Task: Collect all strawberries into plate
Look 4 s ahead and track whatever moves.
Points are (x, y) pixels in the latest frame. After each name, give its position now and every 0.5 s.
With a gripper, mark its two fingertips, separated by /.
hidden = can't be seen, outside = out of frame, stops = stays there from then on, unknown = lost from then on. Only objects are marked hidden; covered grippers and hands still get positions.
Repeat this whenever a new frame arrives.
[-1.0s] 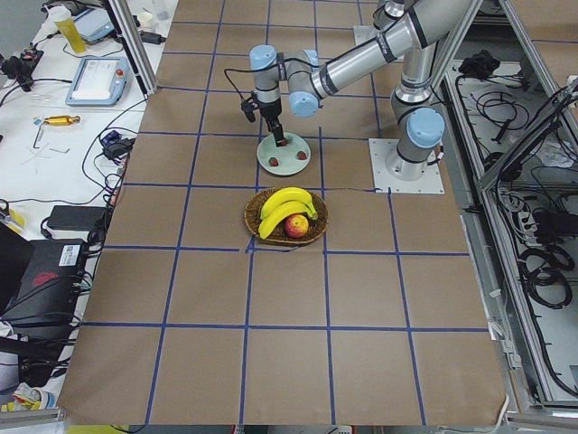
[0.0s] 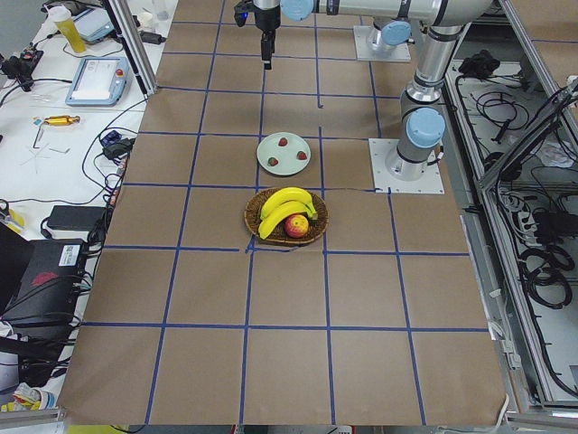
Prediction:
robot's left gripper: (269, 70)/(272, 55) (269, 60)/(273, 45) (263, 55)/(269, 38) (266, 62)/(271, 44) (258, 61)/(263, 43) (265, 62)/(270, 44) (268, 64)/(273, 47) stops

